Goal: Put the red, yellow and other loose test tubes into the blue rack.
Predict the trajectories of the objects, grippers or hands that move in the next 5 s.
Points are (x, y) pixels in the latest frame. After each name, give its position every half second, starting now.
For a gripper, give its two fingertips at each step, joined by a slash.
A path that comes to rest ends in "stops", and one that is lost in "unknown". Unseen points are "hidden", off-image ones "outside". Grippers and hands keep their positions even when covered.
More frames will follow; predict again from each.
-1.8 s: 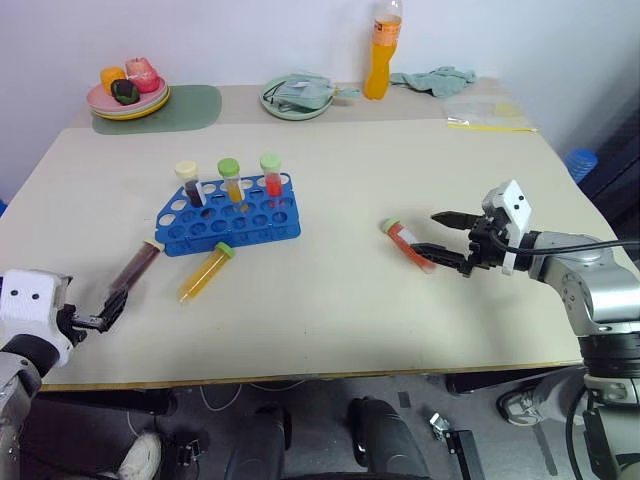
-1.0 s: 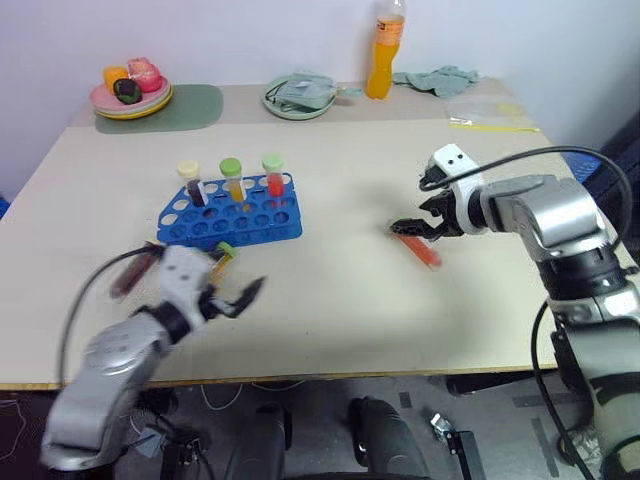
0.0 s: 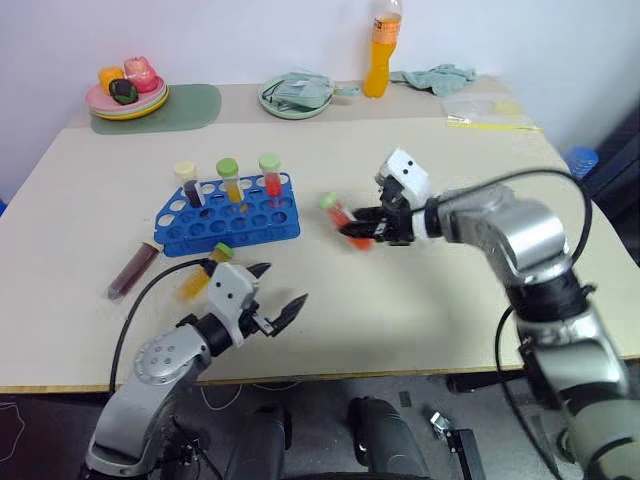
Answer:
red test tube with pale green cap: (346, 221) (262, 185) (254, 187) (258, 188) (264, 192) (264, 202) (261, 208) (262, 208) (274, 206) stops
yellow test tube with green cap: (206, 272) (198, 274) (198, 274) (198, 274) (198, 274) (196, 276) (191, 279) (193, 283) (171, 209) (192, 174) (225, 188)
dark brown test tube with cream cap: (134, 270) (126, 275) (126, 275) (126, 275) (126, 275) (123, 277) (118, 280) (119, 280) (132, 272) (138, 268) (137, 269)
left gripper: (271, 264)/(308, 294) (229, 251)/(269, 276) (228, 252)/(268, 276) (229, 247)/(269, 271) (227, 248)/(267, 272) (189, 249)/(226, 270) (174, 258)/(208, 278) (178, 273)/(201, 287) (156, 211)/(183, 216) (177, 182)/(208, 182) (210, 195)/(239, 195)
right gripper: (339, 230)/(351, 213) (252, 188)/(271, 176) (245, 192)/(263, 181) (248, 193)/(266, 182) (247, 200)/(271, 181) (267, 203)/(292, 172) (275, 227)/(295, 183) (267, 252)/(287, 204) (274, 277)/(289, 230) (279, 285)/(294, 240) (279, 282)/(295, 239)

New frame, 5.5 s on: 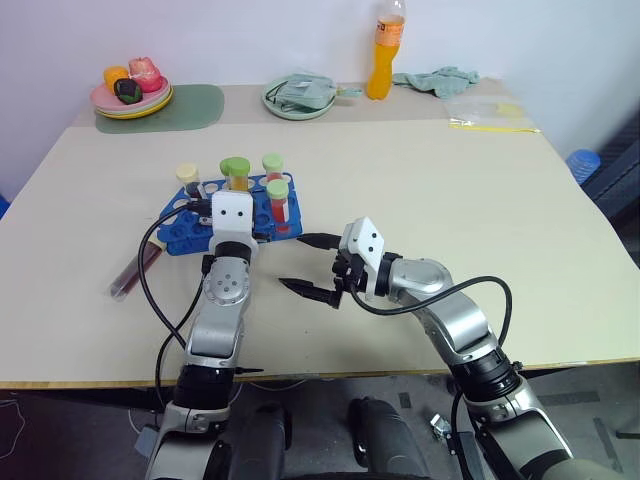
yellow test tube with green cap: (239, 194) (236, 204) (232, 212) (230, 213) (225, 214) (231, 212) (235, 211) stops
dark brown test tube with cream cap: (137, 269) (134, 270) (131, 271) (130, 272) (123, 272) (141, 233) (173, 200) (193, 200) (197, 200) (196, 201) (189, 202)
left gripper: (224, 199)/(253, 199) (190, 185)/(238, 189) (106, 160)/(177, 163) (83, 232)/(130, 249) (109, 259)/(135, 272) (130, 227)/(154, 232) (157, 200)/(186, 197) (179, 203)/(208, 202) (183, 202)/(212, 202) (179, 203)/(216, 202) (160, 206)/(209, 204)

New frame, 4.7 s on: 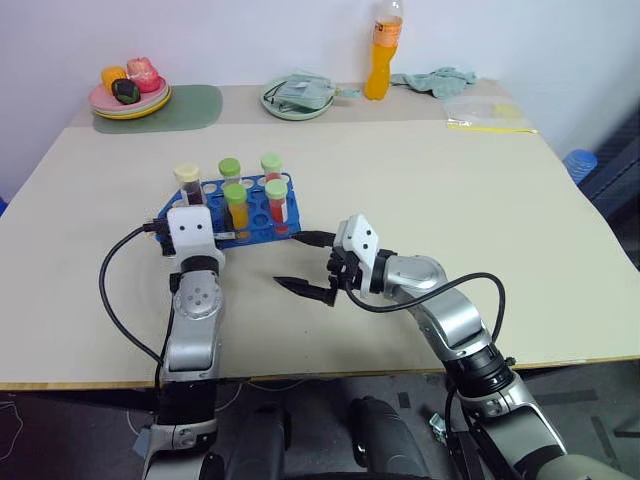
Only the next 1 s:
dark brown test tube with cream cap: (196, 201) (184, 202) (192, 218)
left gripper: (177, 205)/(219, 202) (148, 206)/(203, 205) (168, 200)/(222, 204)
right gripper: (273, 277)/(290, 236) (288, 266)/(305, 225) (286, 269)/(305, 229)

